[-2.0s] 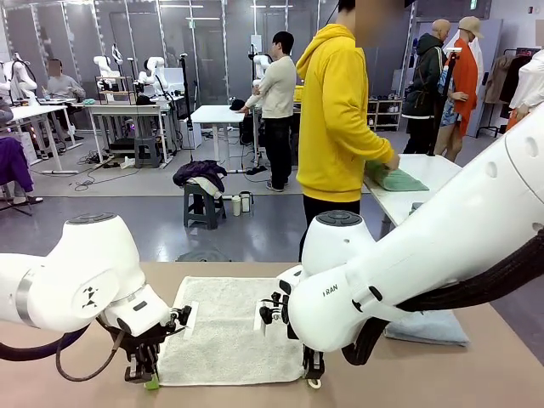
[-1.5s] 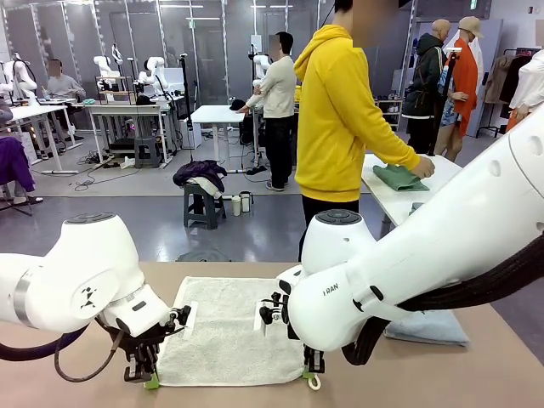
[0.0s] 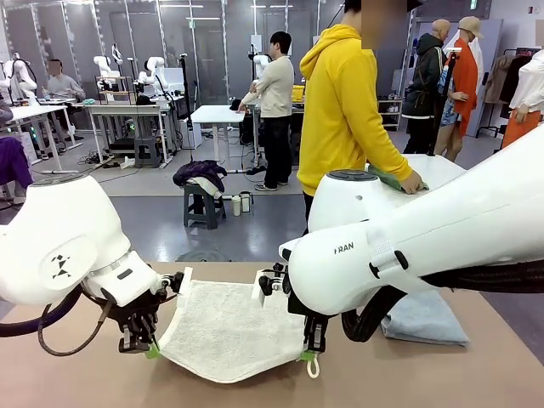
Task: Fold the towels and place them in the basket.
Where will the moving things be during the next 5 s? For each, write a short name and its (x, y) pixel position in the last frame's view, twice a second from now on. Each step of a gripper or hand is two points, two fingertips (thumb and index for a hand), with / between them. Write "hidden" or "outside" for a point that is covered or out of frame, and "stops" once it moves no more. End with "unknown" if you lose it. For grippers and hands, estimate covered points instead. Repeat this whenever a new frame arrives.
white towel: (236, 328) (240, 321) (243, 314) (243, 309) stops
green towel: (397, 178) hidden hidden hidden hidden hidden hidden hidden (445, 212) stops
hand on the left: (421, 185)/(416, 193) outside outside outside outside outside outside outside (453, 218)/(451, 230) (394, 225)/(384, 235) (391, 224)/(381, 233)
robot's left gripper: (157, 354)/(158, 351) (176, 311)/(177, 309) (197, 284)/(197, 282) (197, 278)/(197, 276) (190, 279)/(190, 278) (189, 279)/(190, 278) (188, 284)/(190, 271) (189, 280)/(191, 262) (183, 283)/(186, 259) (183, 284)/(186, 260) (178, 286)/(173, 263)
robot's right gripper: (306, 357)/(305, 360) (302, 309)/(301, 311) (295, 296)/(295, 298) (299, 287)/(299, 289) (303, 289)/(302, 291) (306, 288)/(306, 290) (304, 279)/(299, 292) (305, 273)/(299, 288) (309, 264)/(300, 286) (308, 264)/(299, 286) (310, 260)/(293, 280)

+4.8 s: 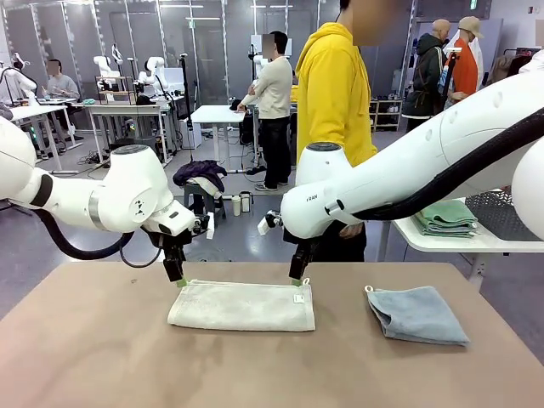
white towel: (243, 307) (243, 307) (243, 307) (243, 307) (243, 307) (243, 307) (243, 307) (244, 307) (246, 306) (259, 305) (280, 301)
green towel: (445, 212) (445, 212) (439, 210) (427, 210) hidden hidden hidden hidden hidden hidden hidden
stack of folded towels: (443, 220) (443, 220) (441, 220) (429, 220) hidden hidden hidden hidden hidden hidden hidden
dark gray plastic basket: (512, 209) (512, 209) (512, 209) (508, 207) hidden hidden hidden hidden hidden hidden (428, 175)
hand on the left: (358, 229)/(343, 237) (440, 217)/(437, 226) (445, 223)/(441, 235) (425, 223)/(425, 233) outside outside outside outside outside outside (371, 233)/(359, 240)
robot's left gripper: (182, 284)/(183, 261) (167, 292)/(151, 271) (137, 315)/(113, 298) (134, 318)/(110, 301) stops
robot's right gripper: (307, 262)/(296, 284) (319, 265)/(293, 281) (327, 280)/(294, 288) (326, 283)/(291, 290) (330, 294)/(295, 297) (326, 308)/(295, 308) (312, 312)/(306, 312) (310, 310)/(302, 309) (307, 308)/(305, 308) (317, 296)/(315, 296) (333, 273)/(331, 273)

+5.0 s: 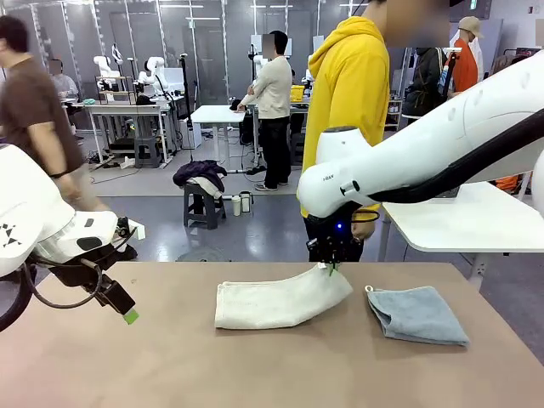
white towel: (280, 301) (266, 299) (257, 301) (251, 303) stops
hand on the left: (371, 233)/(359, 240) (352, 230)/(344, 237) (347, 228)/(339, 235) (346, 227)/(337, 234) (340, 229)/(331, 235) (300, 240)/(291, 247) (304, 233)/(295, 239) (307, 227)/(300, 232) (311, 220)/(304, 225) stops
robot's right gripper: (333, 273)/(331, 273) (295, 262)/(293, 262) (260, 266)/(258, 266) (238, 283)/(236, 283) (239, 289)/(219, 289) (246, 282)/(211, 281) (248, 278)/(212, 278) (247, 279)/(211, 278) (247, 279)/(211, 278) (247, 278)/(211, 277) (275, 257)/(241, 247)

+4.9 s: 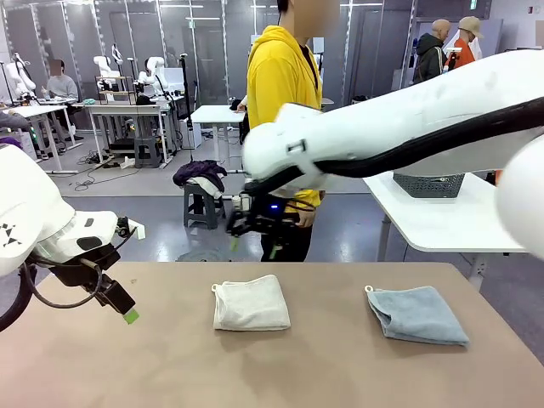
white towel: (251, 304) (251, 304) (251, 304) (251, 304) (251, 304) (251, 304) (248, 304) (244, 304) (242, 304) (242, 304) (256, 294)
robot's right gripper: (263, 257)/(228, 249) (298, 275)/(269, 258) (298, 288)/(276, 265) (293, 297)/(273, 271) (289, 302)/(270, 277) (283, 307)/(265, 281) (266, 299)/(262, 293) (265, 301)/(260, 293) (263, 300)/(262, 299) (264, 301)/(263, 299) (268, 279)/(266, 278)

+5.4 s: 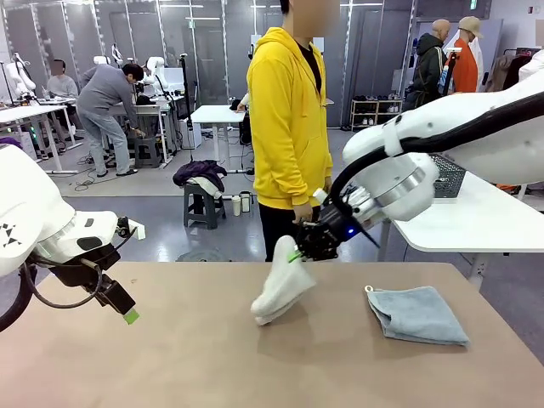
white towel: (282, 282) (339, 266) (376, 263) (390, 274) (405, 294) (413, 303) stops
hand on the left: (310, 220)/(302, 226) (298, 229)/(288, 235) (284, 236)/(276, 242) (272, 241)/(265, 247) (269, 242)/(261, 248) (278, 238)/(271, 244) (295, 231)/(288, 236) (307, 226)/(300, 231) (310, 224)/(304, 229) (312, 228)/(305, 233) (310, 241)/(303, 247)
hand on the right: (327, 191)/(326, 199) (325, 202)/(326, 209) (322, 208)/(324, 215) (319, 209)/(322, 216) (319, 208)/(322, 214) (326, 207)/(328, 213) (338, 207)/(339, 213) (348, 206)/(348, 212) (349, 206)/(348, 212) (348, 208)/(348, 214) (352, 216)/(351, 223)
robot's right gripper: (289, 262)/(287, 261) (339, 243)/(338, 242) (382, 237)/(381, 235) (396, 249)/(395, 247) (421, 279)/(420, 278) (439, 304)/(436, 303) (453, 303)/(428, 292) (460, 290)/(431, 279) (462, 282)/(430, 272) stops

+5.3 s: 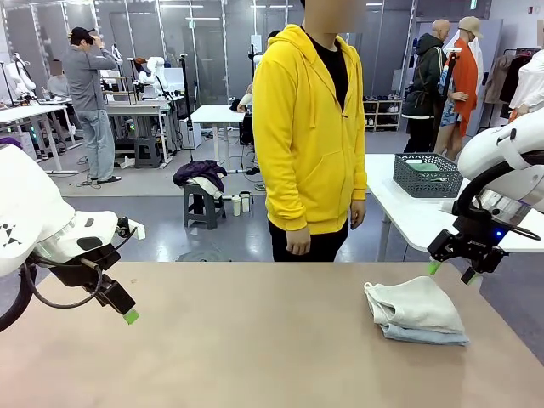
white towel: (415, 305) (415, 305) (421, 306) (432, 305) (388, 271) (396, 195) (409, 146) (414, 154) (426, 163) stops
light blue towel: (418, 316) (418, 316) (423, 318) (431, 319) (386, 283) (397, 203) (411, 151) (415, 157) (426, 167) stops
hand on the left: (309, 249)/(302, 255) (335, 258)/(327, 271) (382, 278)/(371, 300) (404, 289)/(390, 309) (370, 258)/(356, 273) (389, 195)/(382, 210) (412, 155)/(409, 169) (412, 158)/(406, 168) (382, 182)/(373, 191) (336, 228)/(326, 234) (357, 227)/(346, 233)
hand on the right: (354, 222)/(354, 229) (349, 222)/(349, 230) (347, 219)/(345, 226) outside (354, 202)/(352, 210) (374, 174)/(377, 181) (390, 149)/(398, 153) (401, 148)/(409, 149) (417, 157)/(426, 157) (416, 160)/(428, 158) (396, 150)/(406, 150)
robot's left gripper: (134, 319)/(110, 303) (134, 319)/(110, 303) (134, 318)/(110, 301) (120, 271)/(99, 260) (58, 228)/(55, 231) outside outside stops
robot's right gripper: (464, 283)/(431, 273) (464, 283)/(431, 273) (463, 282)/(431, 272) (461, 243)/(434, 240) (489, 228)/(478, 214) outside (527, 253)/(527, 216) stops

